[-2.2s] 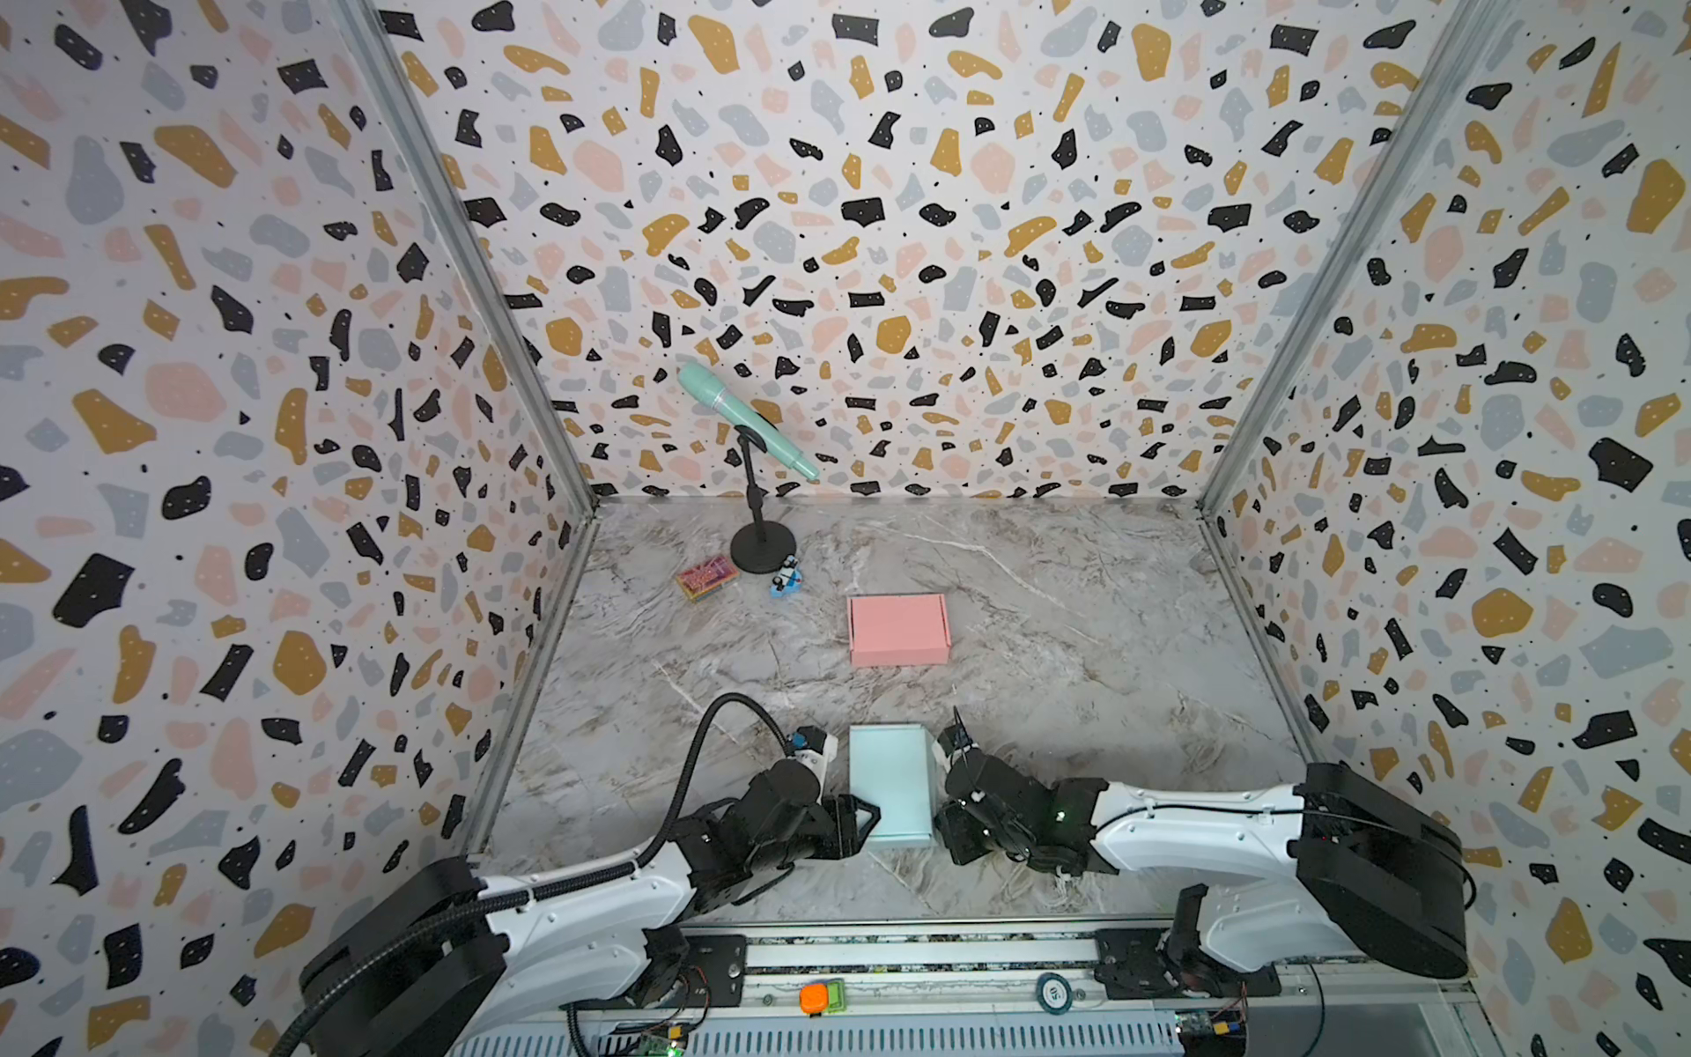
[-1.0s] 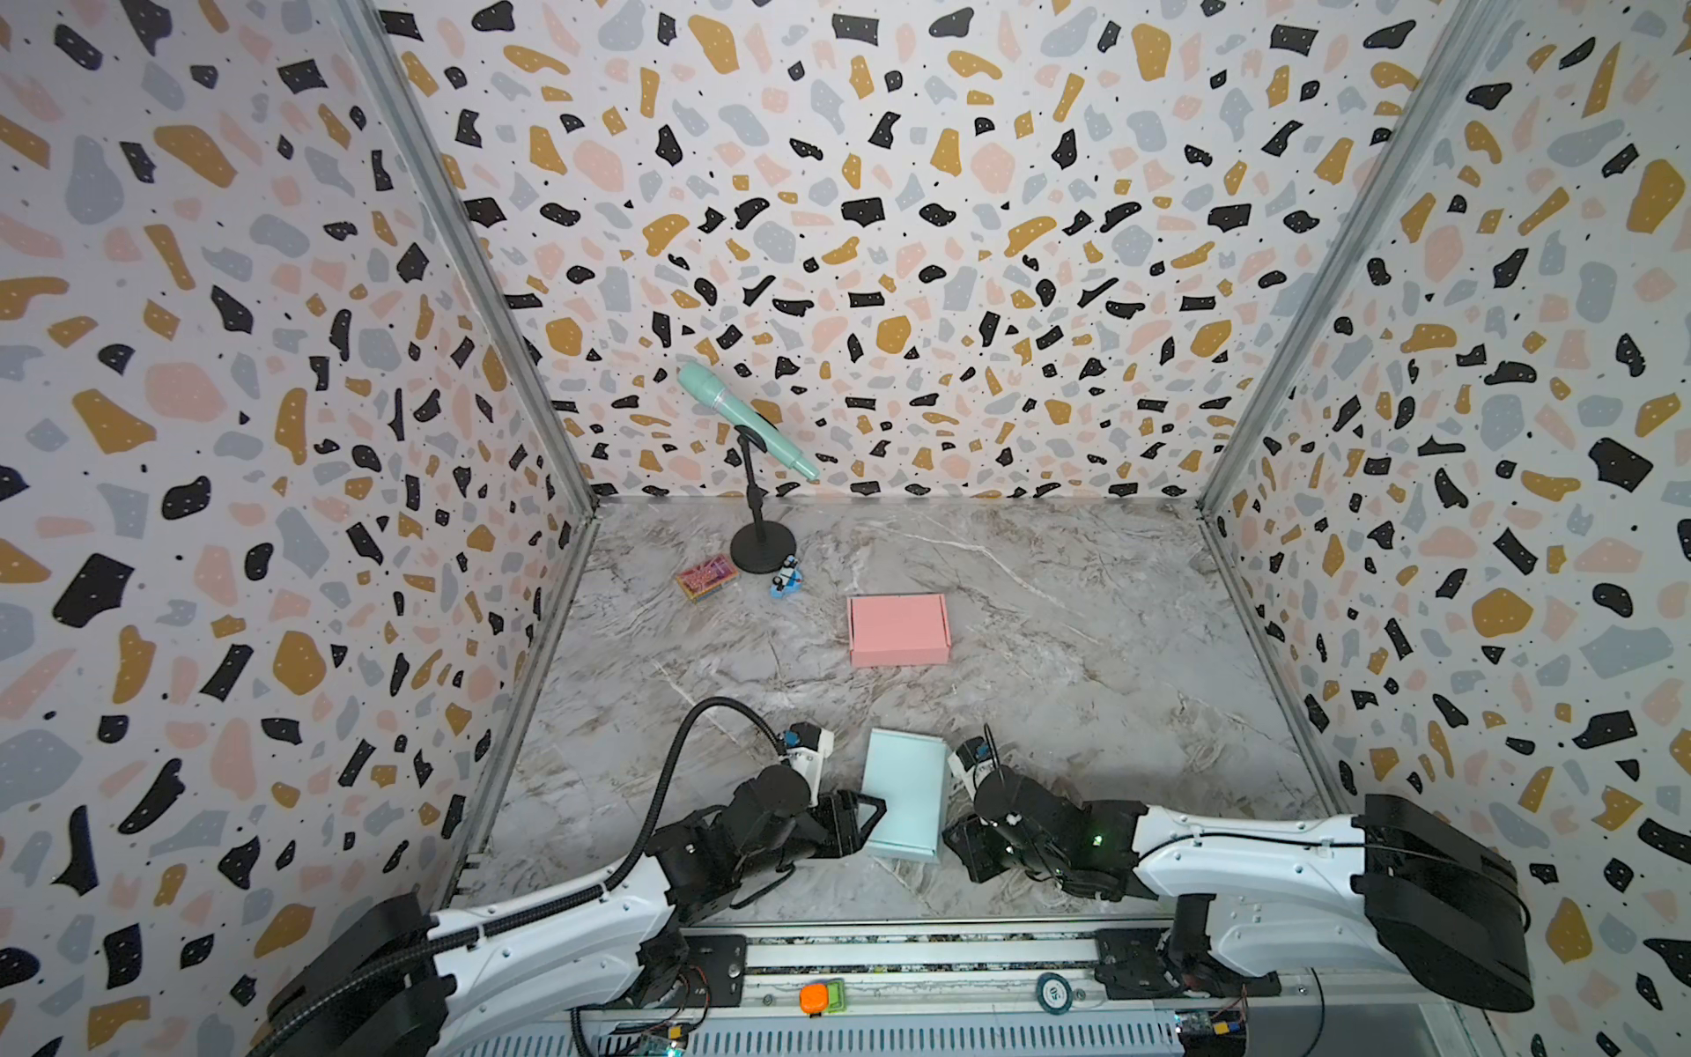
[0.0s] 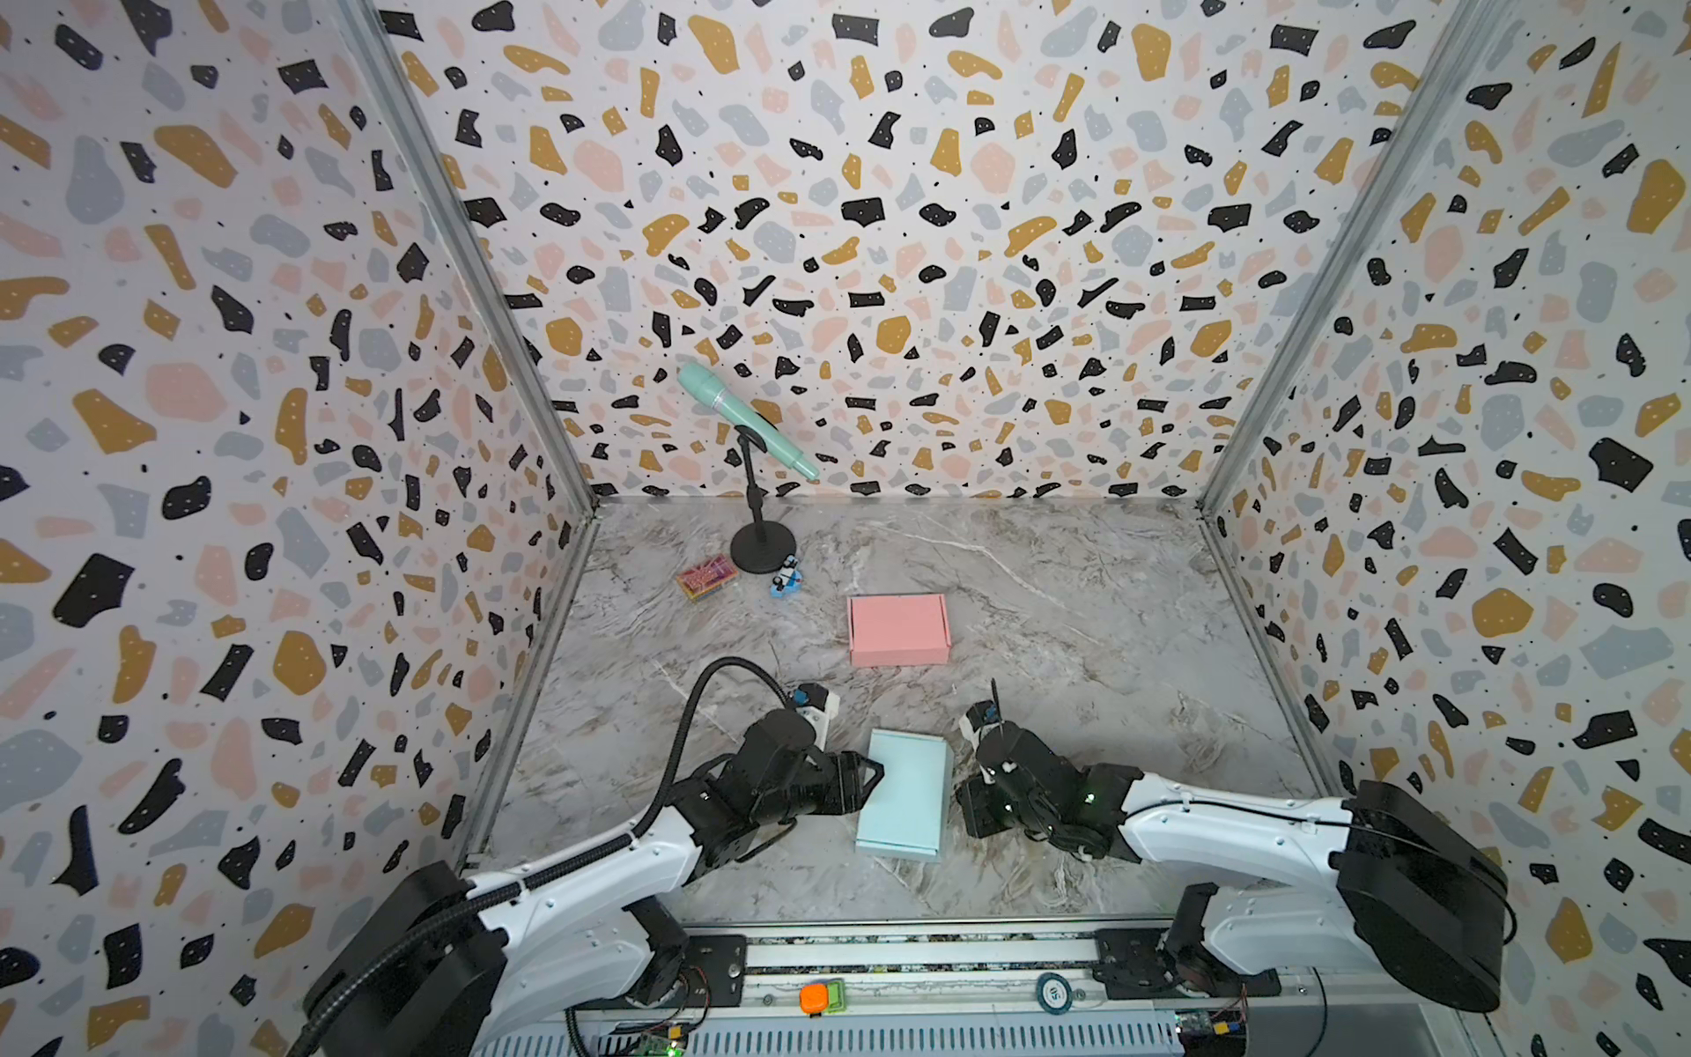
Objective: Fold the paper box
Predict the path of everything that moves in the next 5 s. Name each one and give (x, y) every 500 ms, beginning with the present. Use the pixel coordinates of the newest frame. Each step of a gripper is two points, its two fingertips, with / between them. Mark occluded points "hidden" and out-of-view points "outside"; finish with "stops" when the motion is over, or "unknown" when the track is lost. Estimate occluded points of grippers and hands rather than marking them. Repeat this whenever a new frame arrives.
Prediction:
robot's left gripper: (852, 773)/(882, 773) (859, 774)/(889, 776) (861, 779)/(891, 781) (862, 780)/(892, 781) (862, 775)/(893, 776) (855, 783)/(888, 785) (861, 818)/(894, 822) (875, 826)/(907, 828) (877, 831)/(909, 832) (875, 832)/(909, 832) (862, 836)/(899, 843)
robot's right gripper: (955, 791)/(958, 791) (948, 767)/(950, 766) (938, 757)/(940, 757) (932, 756)/(934, 756) (938, 757)/(943, 756) (956, 781)/(966, 778) (957, 831)/(966, 828) (956, 834)/(964, 832) (948, 835)/(956, 833) (950, 839)/(962, 836) (965, 778)/(994, 773)

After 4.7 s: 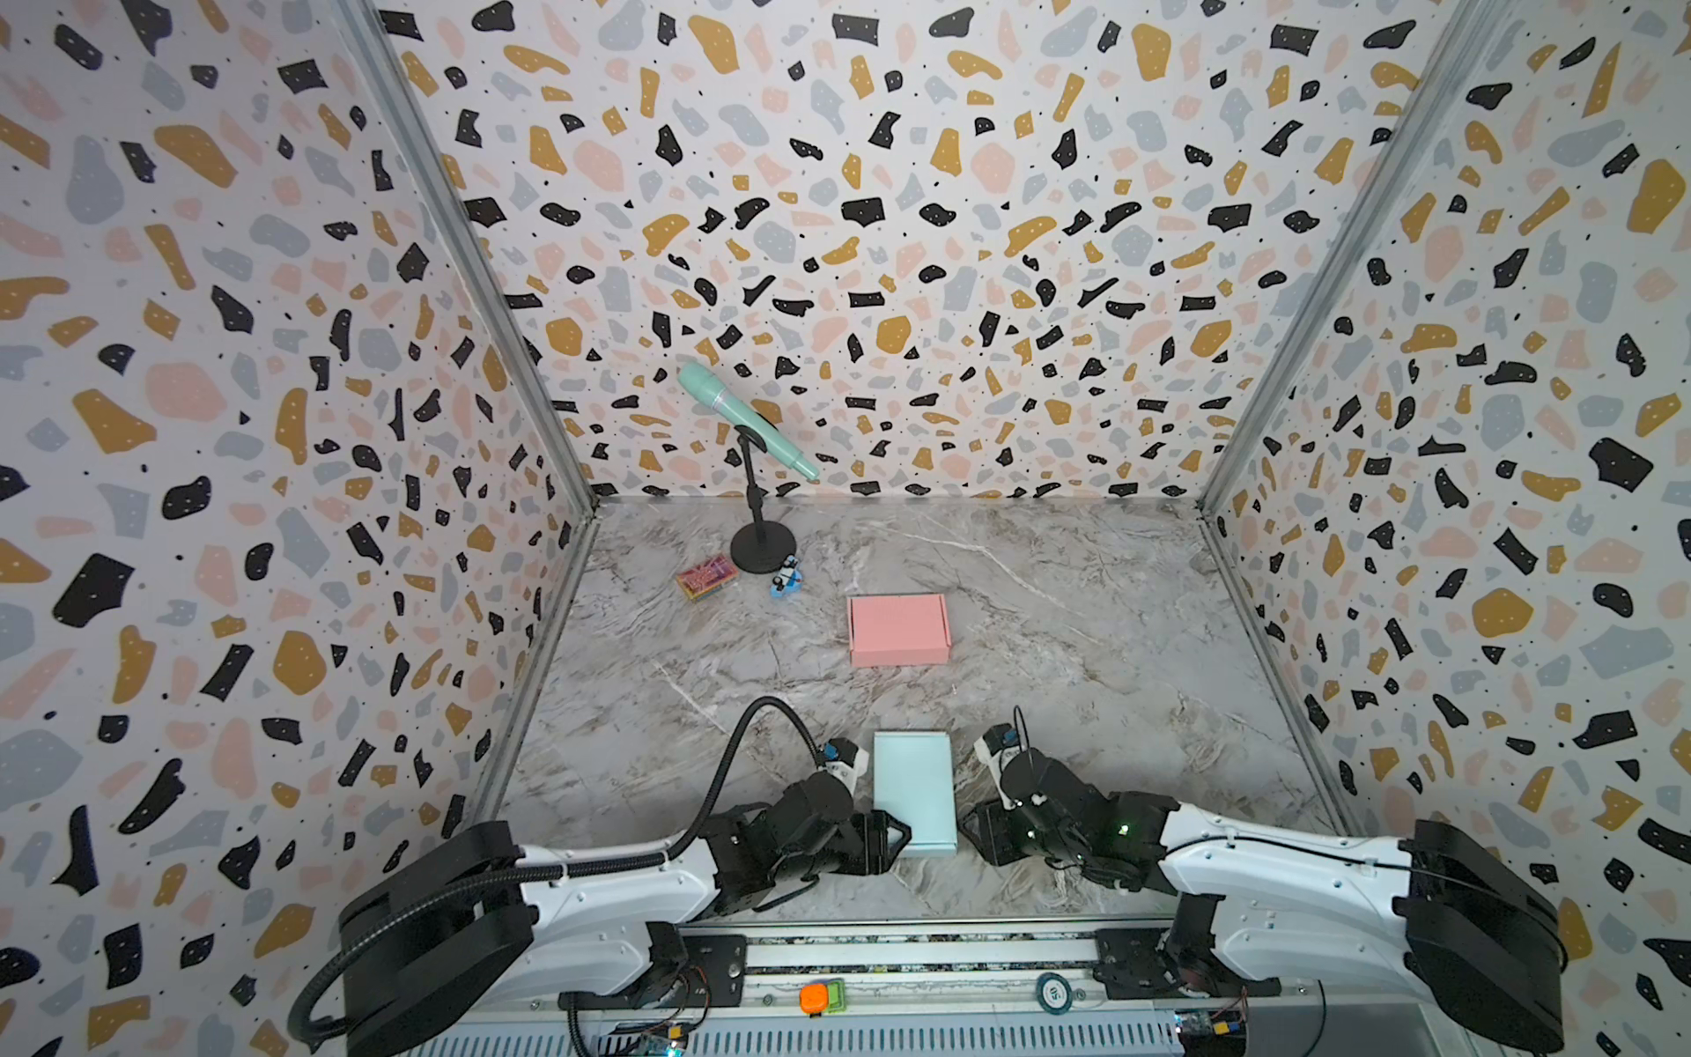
light blue paper box: (914, 790) (914, 790) (914, 790) (914, 790) (917, 784) (917, 780) (921, 780) (918, 771) (906, 756) stops
robot's left gripper: (873, 833)/(909, 835) (861, 843)/(899, 853) (880, 877)/(917, 898) (887, 867)/(924, 886) (885, 847)/(922, 861) (871, 812)/(907, 819) (864, 789)/(899, 796) (860, 762)/(895, 768) (851, 747)/(884, 749) (845, 742)/(881, 744) (809, 732)/(865, 736)
robot's right gripper: (956, 820)/(976, 817) (948, 747)/(980, 741) (909, 691)/(938, 682) (901, 710)/(927, 701) (914, 721)/(939, 712) (938, 752)/(963, 744) (951, 771)/(976, 765) (947, 771)/(972, 767) (933, 755)/(958, 751) (927, 749)/(960, 745) (942, 733)/(991, 726)

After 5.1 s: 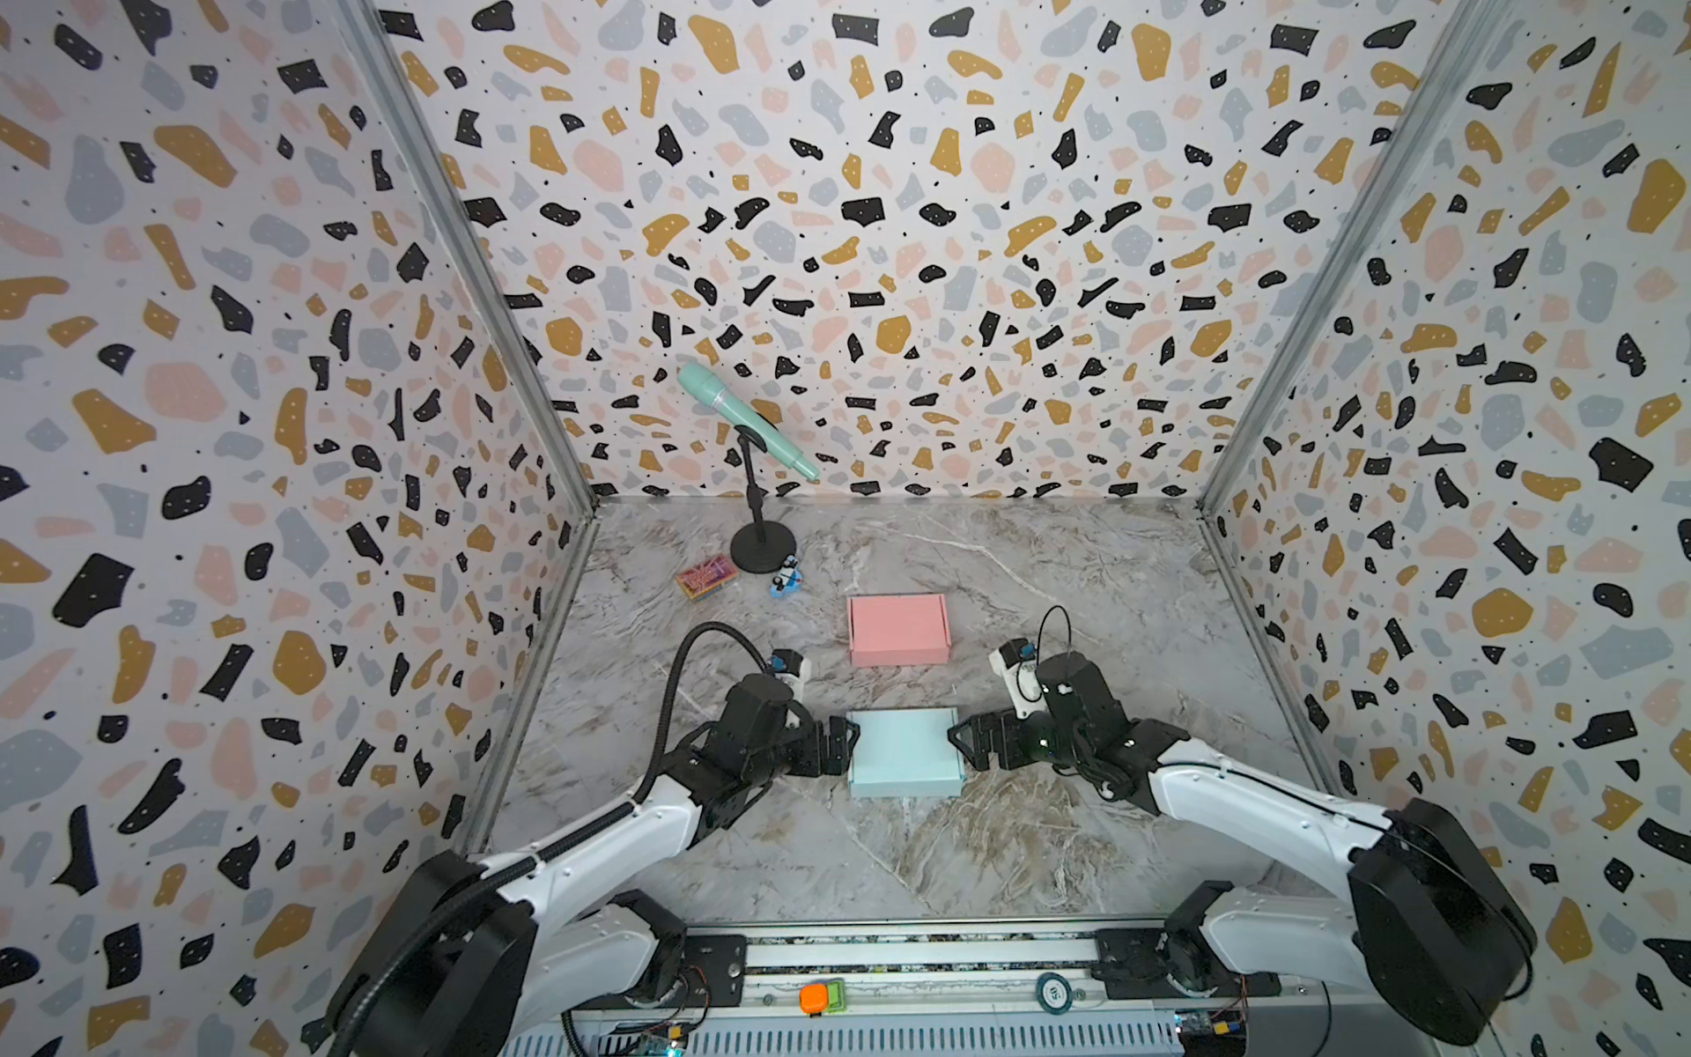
robot's left gripper: (797, 727)/(857, 731) (735, 711)/(804, 707) (662, 696)/(736, 672) (612, 693)/(690, 665) (607, 703)/(679, 677) (604, 686)/(675, 658) stops
robot's right gripper: (950, 731)/(999, 721) (1014, 700)/(1072, 689) (1087, 686)/(1158, 686) (1119, 682)/(1191, 686) (1119, 692)/(1188, 697) (1126, 681)/(1195, 688) (1120, 668)/(1187, 673) (1112, 661)/(1177, 662) (1102, 646)/(1166, 646) stops

